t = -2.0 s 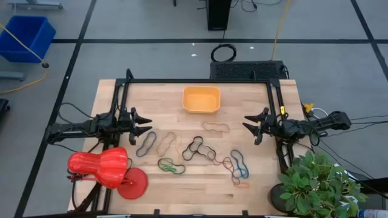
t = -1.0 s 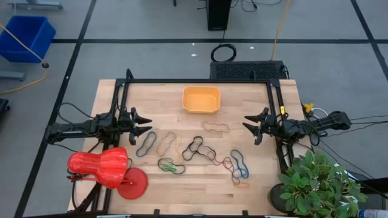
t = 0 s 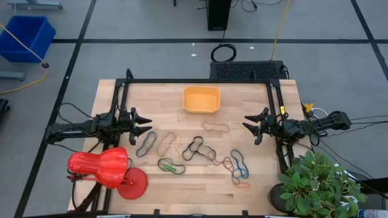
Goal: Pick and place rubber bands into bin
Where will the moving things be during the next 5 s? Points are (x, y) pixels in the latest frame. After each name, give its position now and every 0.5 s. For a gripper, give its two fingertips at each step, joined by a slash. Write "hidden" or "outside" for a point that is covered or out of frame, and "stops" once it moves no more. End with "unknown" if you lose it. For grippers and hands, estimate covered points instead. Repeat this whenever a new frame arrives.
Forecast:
tan rubber band: (216, 127) (216, 127) (216, 127) (216, 127) (216, 127) (216, 127) (216, 127) (216, 127) (215, 128) (215, 117) (212, 100)
robot's right gripper: (242, 124)/(244, 119) (242, 125)/(244, 119) (242, 124)/(244, 119) (242, 121)/(245, 116) (228, 113)/(231, 107) (219, 122)/(222, 117) (223, 126)/(225, 121) (225, 127)/(227, 124) (224, 126)/(224, 126) (216, 114)/(216, 114) (218, 85)/(218, 85)

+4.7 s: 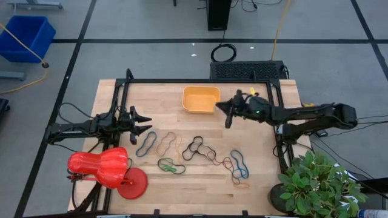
tan rubber band: (215, 111) (210, 93) (206, 91) (202, 99) (202, 101) (203, 103) stops
robot's left gripper: (152, 120)/(152, 126) (152, 118)/(152, 124) (152, 118)/(152, 124) (152, 118)/(152, 124) (152, 118)/(152, 124) (152, 118)/(152, 124) (152, 118)/(152, 124) (150, 115)/(151, 121) (159, 121)/(160, 127) (170, 127)/(171, 133) (170, 129)/(171, 135)
robot's right gripper: (216, 101)/(216, 101) (214, 79)/(214, 79) (203, 79)/(203, 79) (201, 91)/(201, 91) (200, 92)/(201, 91) (203, 96)/(205, 94) (202, 97)/(206, 93) (203, 95)/(207, 90) (207, 101)/(210, 95) stops

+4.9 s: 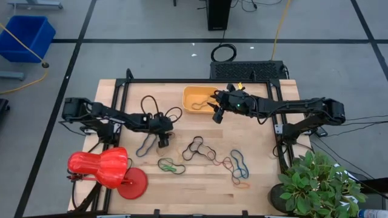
tan rubber band: (166, 144) (166, 144) (174, 130) (181, 120) (189, 111) (196, 102) (197, 102) stops
robot's left gripper: (170, 129)/(171, 135) (171, 132)/(171, 133) (180, 122)/(180, 122) (193, 95)/(193, 95) (199, 94)/(199, 94) (198, 99)/(198, 100) (198, 98)/(199, 99) (198, 97)/(199, 99) (199, 100)/(200, 102) (194, 97)/(197, 104) (181, 102)/(184, 110)
robot's right gripper: (208, 102)/(211, 97) (208, 102)/(211, 97) (208, 102)/(211, 97) (208, 102)/(211, 97) (208, 103)/(211, 97) (208, 103)/(211, 97) (208, 103)/(211, 97) (208, 103)/(211, 97) (208, 103)/(211, 97) (207, 102)/(211, 97) (204, 122)/(206, 116)

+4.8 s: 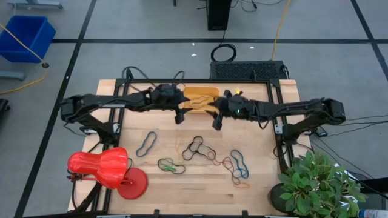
black rubber band: (202, 151) (202, 151) (202, 151) (202, 151) (203, 146) (205, 134) (205, 122) (202, 110) (200, 99) stops
robot's left gripper: (189, 100)/(192, 108) (176, 103)/(179, 110) stops
robot's right gripper: (205, 111)/(208, 105) (202, 133)/(204, 127) (205, 146)/(207, 140) (207, 150)/(208, 144) (207, 147)/(208, 146) (204, 140)/(204, 140) (208, 98)/(208, 98) (213, 75)/(213, 75) (202, 87)/(202, 87) (200, 97)/(201, 97) (201, 97)/(201, 97)

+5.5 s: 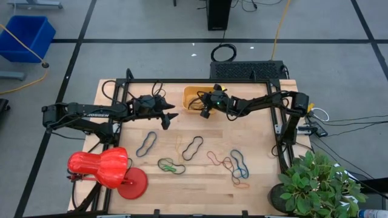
robot's left gripper: (175, 107)/(178, 114) (175, 107)/(178, 115) (174, 108)/(177, 116) (174, 108)/(177, 116) (174, 108)/(177, 116) (162, 116)/(164, 124) (146, 124)/(150, 131) (145, 129)/(150, 136) (149, 131)/(154, 138) (150, 132)/(153, 138) (152, 134)/(152, 135)
robot's right gripper: (200, 98)/(201, 95) (200, 93)/(204, 87) (205, 86)/(210, 81) (207, 91)/(212, 86) (210, 90)/(215, 86) (209, 100)/(213, 95) stops

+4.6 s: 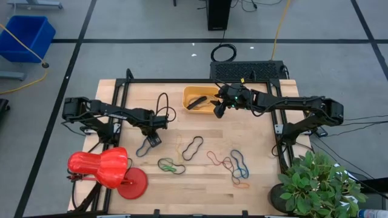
blue rubber band: (146, 144) (147, 144) (153, 141) (177, 115) (193, 95) (201, 99) (203, 103) stops
robot's left gripper: (151, 133)/(153, 137) (152, 134)/(152, 135) (159, 134)/(159, 134) (183, 106)/(183, 107) (195, 85)/(195, 85) (203, 92)/(203, 92) (202, 98)/(202, 98) (202, 97)/(202, 98) (201, 95)/(202, 98) (195, 96)/(196, 103) (191, 110)/(191, 117)

